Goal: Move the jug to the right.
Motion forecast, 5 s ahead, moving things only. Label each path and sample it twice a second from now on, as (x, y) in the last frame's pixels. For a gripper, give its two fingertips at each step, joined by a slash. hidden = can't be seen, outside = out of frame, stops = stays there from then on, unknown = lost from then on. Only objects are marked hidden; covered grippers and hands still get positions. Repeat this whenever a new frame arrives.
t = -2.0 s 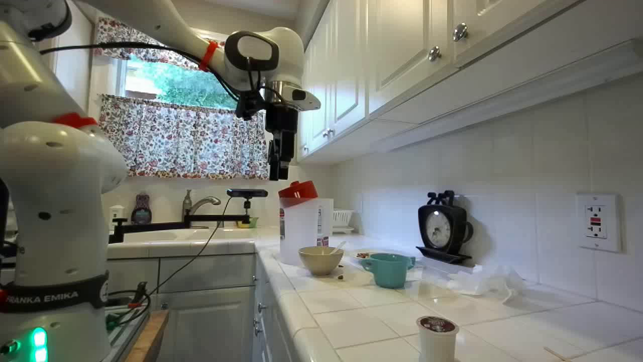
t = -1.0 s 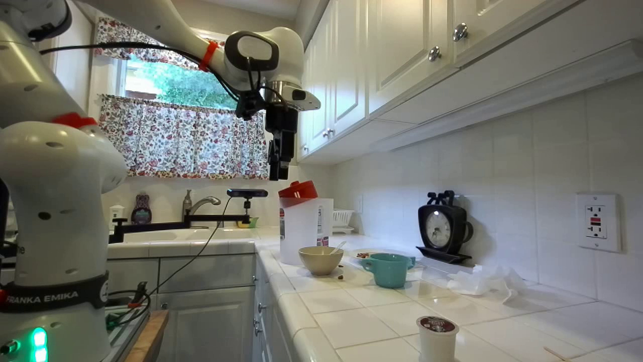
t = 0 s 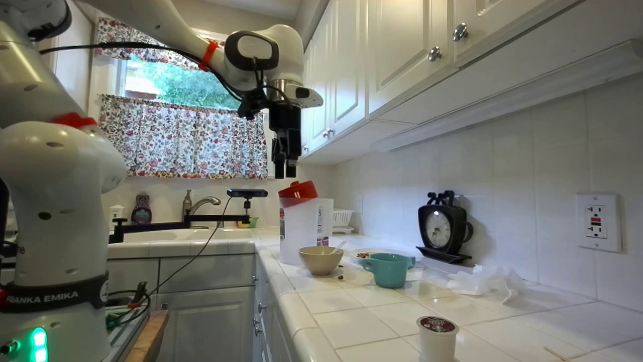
gripper: (291, 177)/(280, 179) (322, 176)/(302, 175) (332, 185)/(314, 179) (334, 187)/(319, 176) (338, 196)/(333, 176) (345, 198)/(346, 174) (331, 193)/(339, 170) (326, 198)/(342, 180) (314, 204)/(333, 192) (309, 209)/(328, 198) (314, 198)/(329, 186)

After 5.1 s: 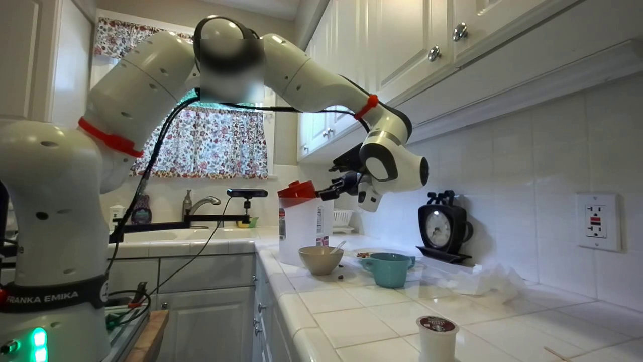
translucent jug with red lid: (300, 223) (300, 223) (300, 223) (302, 221) (304, 220) (306, 216) (315, 202) (332, 189) (342, 186) (347, 185) hidden
gripper: (316, 196)/(331, 185) (315, 205)/(332, 197) (310, 208)/(327, 203) (309, 207)/(321, 205) (309, 207)/(320, 205) (312, 195)/(318, 193) (318, 184)/(325, 183) (332, 174)/(340, 171) (337, 170)/(345, 166) (336, 170)/(345, 165) (349, 168)/(358, 164)

